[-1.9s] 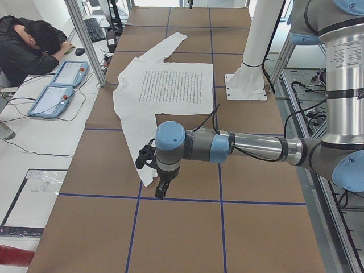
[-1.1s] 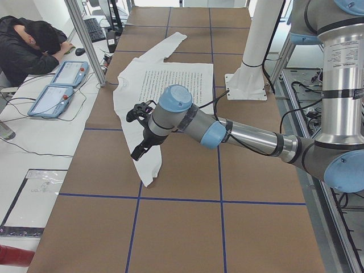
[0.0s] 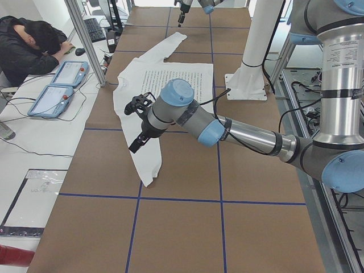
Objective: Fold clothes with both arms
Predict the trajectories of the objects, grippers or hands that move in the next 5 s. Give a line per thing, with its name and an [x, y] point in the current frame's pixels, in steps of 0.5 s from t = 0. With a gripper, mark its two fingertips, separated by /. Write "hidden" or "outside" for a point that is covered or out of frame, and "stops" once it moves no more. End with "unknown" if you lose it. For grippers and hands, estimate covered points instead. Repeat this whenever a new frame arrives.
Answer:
robot's left gripper: [133, 151]/[148, 137] [133, 150]/[147, 136] [133, 150]/[148, 136] [133, 151]/[148, 136] [134, 151]/[148, 137] [134, 152]/[148, 137] [134, 152]/[149, 138] [135, 153]/[149, 138] [135, 154]/[149, 140] [135, 157]/[149, 142] [135, 160]/[149, 145]
robot's right gripper: [179, 28]/[179, 24] [182, 36]/[183, 32] [184, 37]/[185, 34] [184, 38]/[185, 35] [184, 38]/[184, 37] [183, 33]/[183, 33] [172, 25]/[172, 25] [157, 21]/[157, 21] [145, 36]/[145, 36] [140, 67]/[140, 67] [150, 84]/[151, 84]

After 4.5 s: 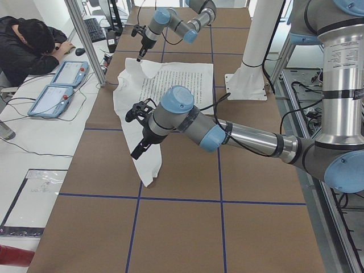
robot's left gripper: [135, 157]/[149, 142] [135, 160]/[149, 145] [135, 161]/[149, 146] [135, 161]/[149, 146] [133, 158]/[146, 143] [132, 160]/[145, 145] [138, 164]/[151, 151] [148, 172]/[159, 159] [147, 178]/[158, 166] [147, 179]/[158, 168] [150, 180]/[156, 173]
robot's right gripper: [140, 67]/[140, 67] [151, 84]/[151, 84] [150, 88]/[151, 83] [147, 86]/[150, 77] [142, 82]/[144, 77] [140, 65]/[142, 57] [152, 36]/[151, 29] [159, 20]/[157, 14] [161, 17]/[158, 11] stops

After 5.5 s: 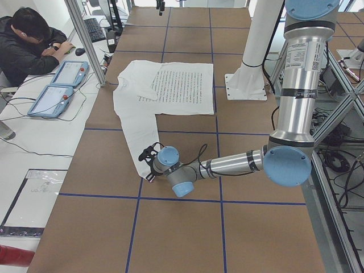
white long-sleeve printed shirt: [156, 100] [157, 97] [158, 94] [161, 90] [162, 88] stops
robot's left gripper: [152, 174]/[153, 174] [146, 156]/[146, 156] [130, 123]/[130, 123] [132, 78]/[132, 78] [144, 53]/[144, 53] [154, 60]/[154, 56] [158, 66]/[161, 54] [150, 76]/[156, 65] [138, 93]/[147, 82] [137, 99]/[147, 89] [137, 101]/[147, 90]
robot's right gripper: [161, 17]/[158, 11] [161, 17]/[158, 11] [161, 17]/[158, 11] [161, 17]/[158, 11] [161, 16]/[158, 11] [161, 16]/[158, 11] [160, 18]/[158, 12] [157, 38]/[156, 32] [149, 61]/[150, 53] [149, 73]/[150, 64] [151, 76]/[152, 68]

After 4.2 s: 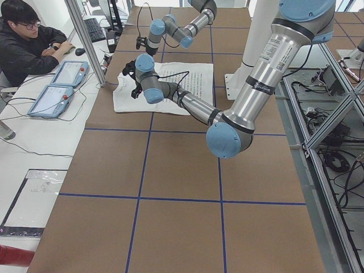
robot's right gripper: [148, 69]/[149, 60] [150, 75]/[151, 66] [152, 77]/[153, 70] [153, 77]/[153, 71] [153, 77]/[153, 72] [155, 78]/[154, 73] [155, 76]/[154, 76] [154, 75]/[154, 75] [158, 68]/[158, 67] [160, 64]/[160, 64] [161, 66]/[160, 61]

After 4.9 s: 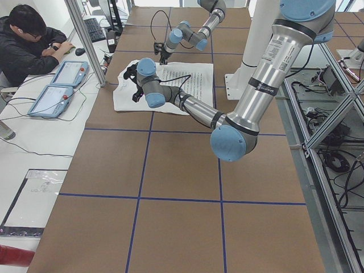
robot's left gripper: [138, 100]/[147, 89] [142, 96]/[151, 84] [168, 98]/[175, 85] [189, 104]/[193, 91] [203, 114]/[205, 102] [206, 117]/[207, 107] [207, 116]/[207, 110] [209, 115]/[210, 110] [211, 115]/[211, 110] [211, 113]/[211, 112] [211, 108]/[211, 108]
robot's right gripper: [161, 65]/[160, 62] [166, 59]/[166, 51] [181, 50]/[181, 44] [196, 53]/[196, 48] [200, 55]/[200, 50] stops

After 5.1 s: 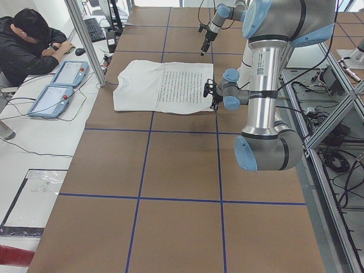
robot's left gripper: [211, 107]/[211, 106] [209, 100]/[209, 100] [208, 98]/[208, 98] [207, 97]/[207, 97] [207, 97]/[207, 97] [209, 95]/[209, 95] [217, 77]/[217, 77] [198, 70]/[198, 70] [171, 74]/[171, 74] [154, 83]/[154, 83] [142, 94]/[142, 93]
robot's right gripper: [202, 56]/[202, 51] [206, 60]/[206, 55] [208, 65]/[208, 62] [210, 66]/[210, 63] [211, 66]/[211, 65] [212, 58]/[212, 58] [213, 34]/[213, 34] [199, 26]/[199, 25] [177, 26]/[177, 26] [160, 34]/[160, 34] [151, 45]/[151, 45]

